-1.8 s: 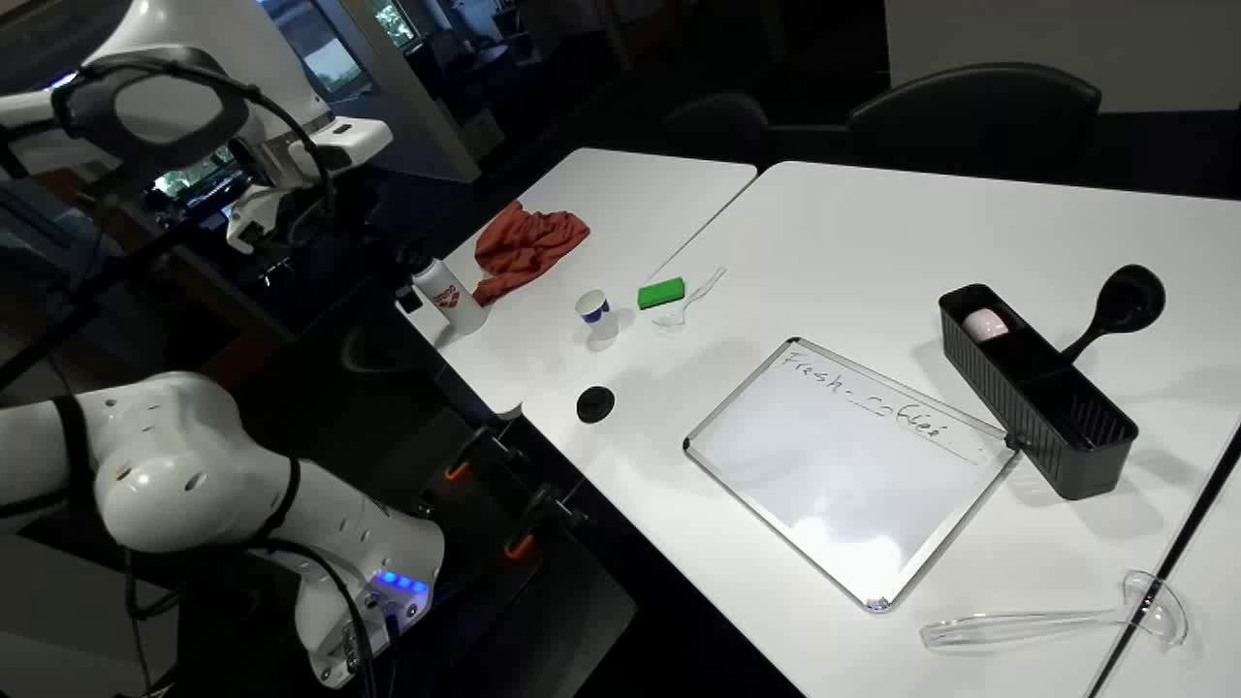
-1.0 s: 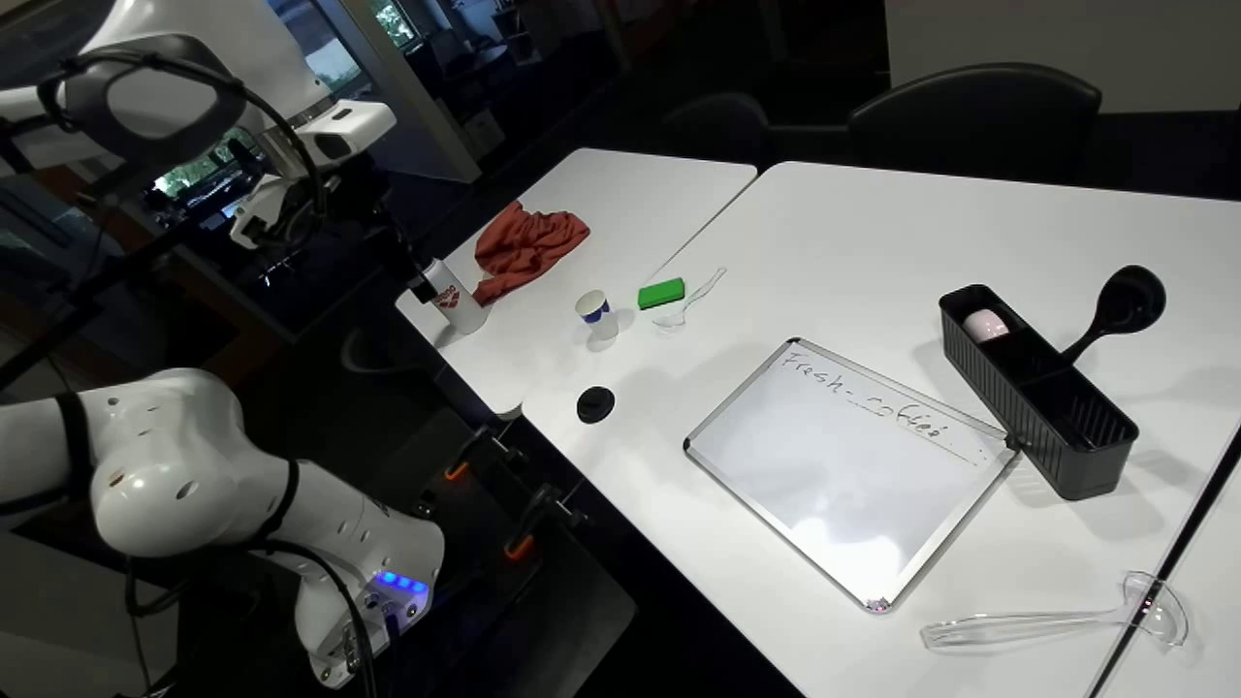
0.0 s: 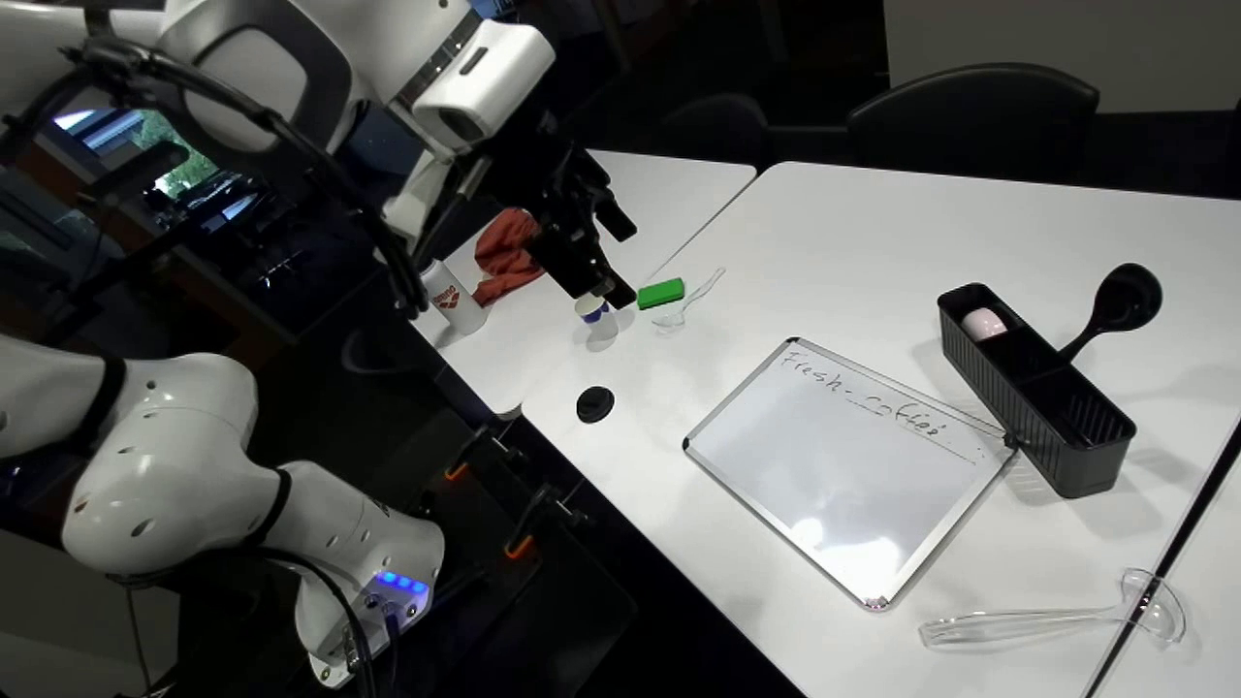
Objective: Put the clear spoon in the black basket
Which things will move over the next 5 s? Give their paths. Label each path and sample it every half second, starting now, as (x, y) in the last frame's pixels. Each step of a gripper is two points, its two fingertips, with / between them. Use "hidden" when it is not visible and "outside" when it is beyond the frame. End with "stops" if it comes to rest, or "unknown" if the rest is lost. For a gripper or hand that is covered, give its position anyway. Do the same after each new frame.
gripper: (629, 295)/(628, 235) (686, 371)/(693, 298) (710, 381)/(720, 305) (848, 431)/(847, 354) (943, 514)/(930, 432) (1003, 607)/(988, 515) (1014, 606)/(998, 515) (1026, 608)/(1009, 523) (1050, 645)/(1035, 557) (1058, 651)/(1048, 591) (1064, 625)/(1061, 609)

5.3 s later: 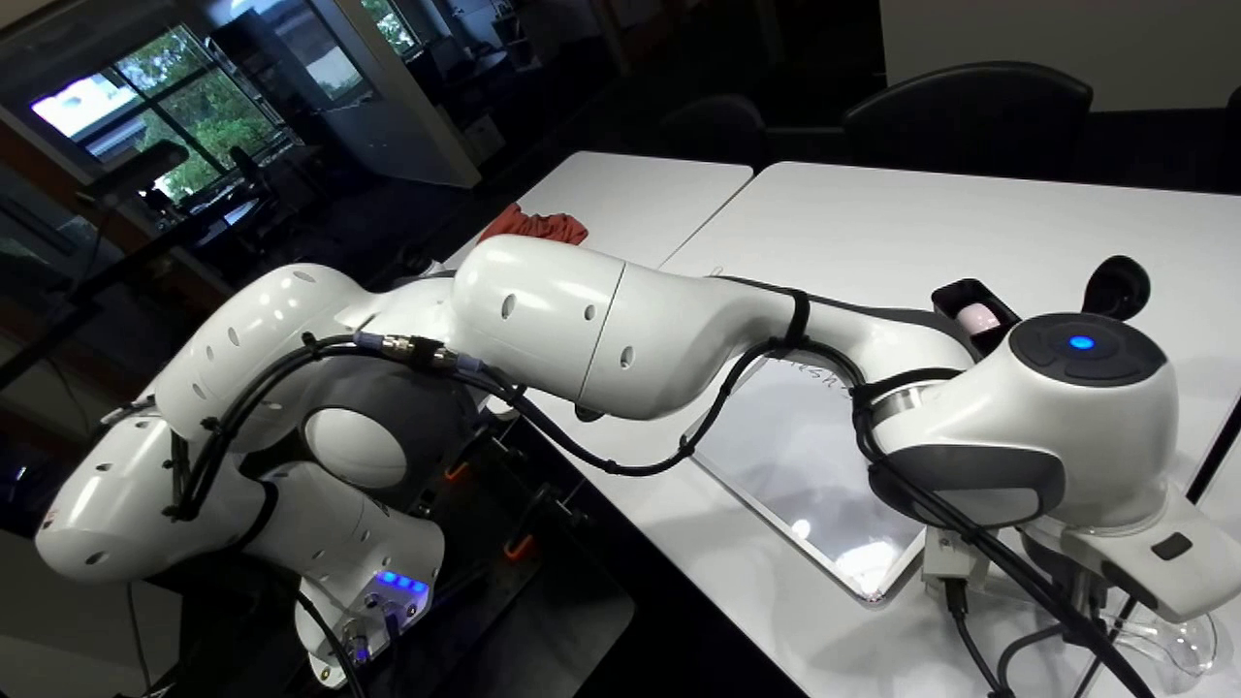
clear plastic ladle: (1094, 622) (1116, 559) (1049, 444) (947, 320) (855, 264) (861, 261) (911, 217) (964, 184) (1018, 188) (1031, 179) (1084, 216)
gripper: (1079, 626)/(1076, 610) (1120, 592)/(1118, 574) (1073, 462)/(1069, 445) (951, 332)/(946, 320) (858, 275)/(853, 266) (862, 280)/(858, 272) (908, 232)/(908, 225) (959, 198)/(965, 190) (1019, 213)/(1028, 201) (1034, 197)/(1041, 185) (1084, 231)/(1087, 220)

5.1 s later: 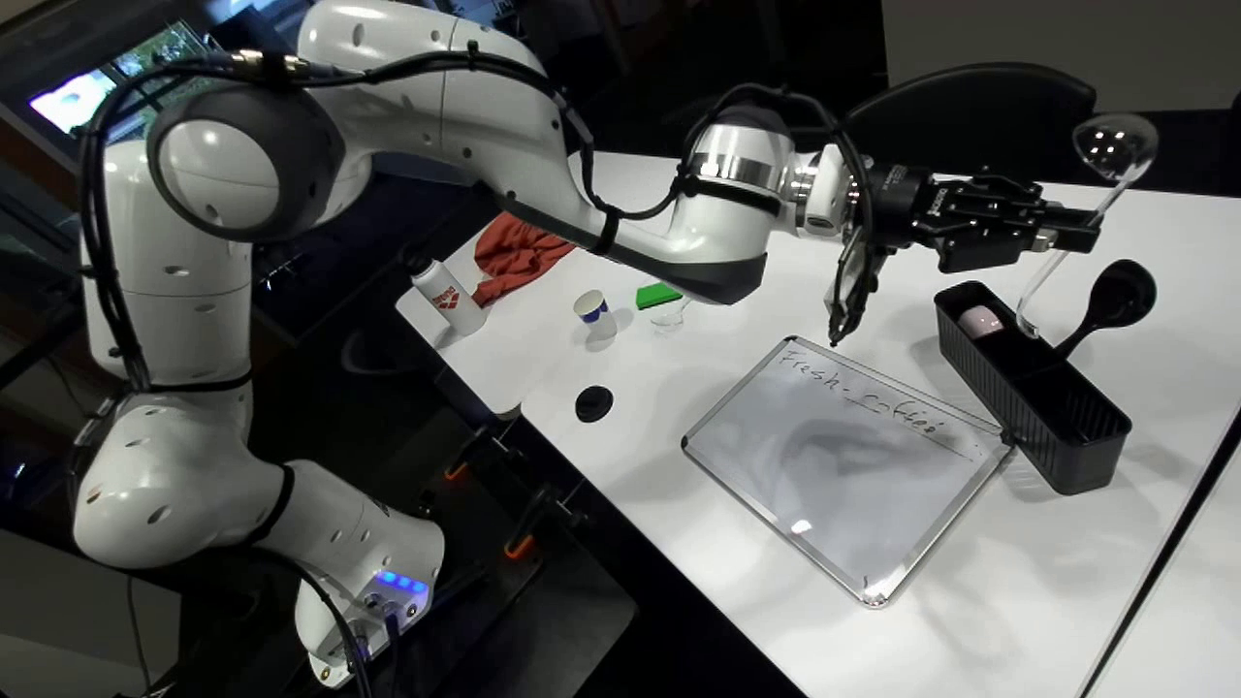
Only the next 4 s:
clear plastic ladle: (1092, 221) (1126, 277) (1143, 318) (1134, 349) (1118, 379) (1126, 397) (1126, 405) (1105, 409) (1085, 412)
black ladle: (1092, 334) (1092, 334) (1092, 334) (1092, 334) (1092, 334) (1093, 330) (1081, 321) (1059, 310) (1036, 298)
gripper: (1090, 237)/(1092, 226) (1131, 297)/(1133, 286) (1151, 329)/(1152, 317) (1141, 357)/(1143, 346) (1123, 382)/(1126, 372) (1119, 399)/(1124, 380) (1109, 390)/(1119, 343) (1119, 340)/(1122, 286) (1107, 312)/(1123, 249)

